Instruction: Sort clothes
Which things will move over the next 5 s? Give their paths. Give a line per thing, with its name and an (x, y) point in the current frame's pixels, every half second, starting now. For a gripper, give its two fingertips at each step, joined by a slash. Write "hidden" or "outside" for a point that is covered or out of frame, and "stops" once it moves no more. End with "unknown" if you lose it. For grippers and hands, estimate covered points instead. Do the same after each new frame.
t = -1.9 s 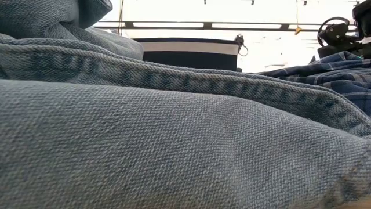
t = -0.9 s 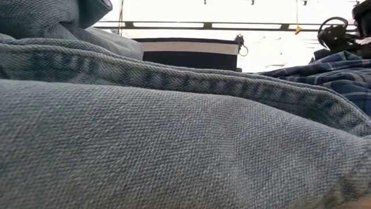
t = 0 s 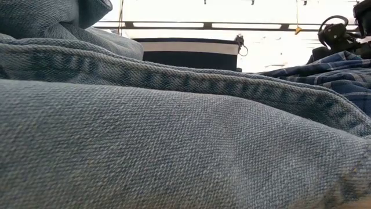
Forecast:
robot's right gripper: (283, 77)/(285, 77) (282, 71)/(285, 71) (285, 44)/(289, 45) (299, 40)/(302, 45) (314, 55)/(317, 59) (314, 42)/(317, 47) (311, 62)/(311, 64) (299, 68)/(294, 70) (290, 86)/(284, 85) (278, 99)/(277, 98) (287, 73)/(287, 73)

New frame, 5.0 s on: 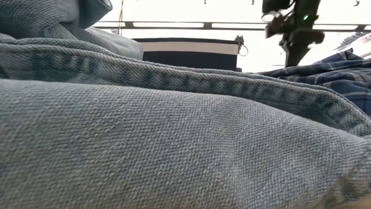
white cloth garment: hidden hidden (272, 46) (243, 34) (214, 21) (196, 38) hidden hidden hidden hidden hidden
robot's right gripper: (287, 73)/(287, 73) (290, 46)/(290, 46) (256, 2)/(256, 2) outside outside (192, 21)/(192, 22) (181, 59)/(181, 59) (181, 95)/(181, 95) (187, 115)/(187, 115) (189, 124)/(191, 124) (187, 105)/(192, 107)

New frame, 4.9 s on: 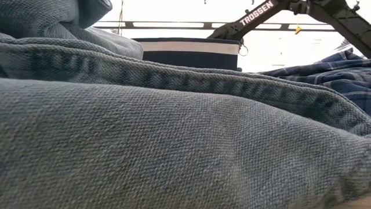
navy plaid garment: (333, 85) (333, 85) (333, 85) (333, 85) (333, 85) (332, 85) (332, 86) (331, 86) (325, 87) (309, 86) (279, 74)
robot's right gripper: (187, 110)/(192, 111) (188, 70)/(193, 73) (201, 21)/(205, 26) (233, 19)/(235, 25) (279, 38)/(280, 45) (311, 49)/(310, 59) (314, 60)/(311, 71) (300, 85)/(297, 93) (272, 124)/(268, 126) (228, 114)/(228, 115) (229, 50)/(229, 50)

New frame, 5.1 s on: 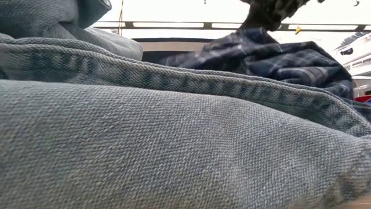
navy plaid garment: (272, 71) (264, 52) (258, 41) (234, 33) (217, 32) (209, 39) (208, 44) (207, 48) stops
robot's right gripper: (232, 41)/(232, 41) outside outside outside outside outside (165, 49)/(165, 49) (159, 95)/(160, 95) (160, 79)/(164, 82) (178, 35)/(182, 40) outside/(207, 5)

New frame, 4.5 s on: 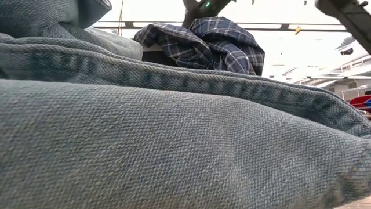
navy plaid garment: (207, 48) (207, 48) (207, 48) (207, 48) (207, 48) (207, 48) (207, 48) (207, 48) (195, 40) (183, 33) (172, 25)
robot's right gripper: (178, 35)/(182, 40) outside/(207, 5) outside (259, 8)/(259, 18) (272, 52)/(271, 60) (273, 76)/(273, 83) (259, 116)/(260, 116) (247, 135)/(250, 133) (238, 96)/(238, 96) (206, 17)/(206, 18) outside

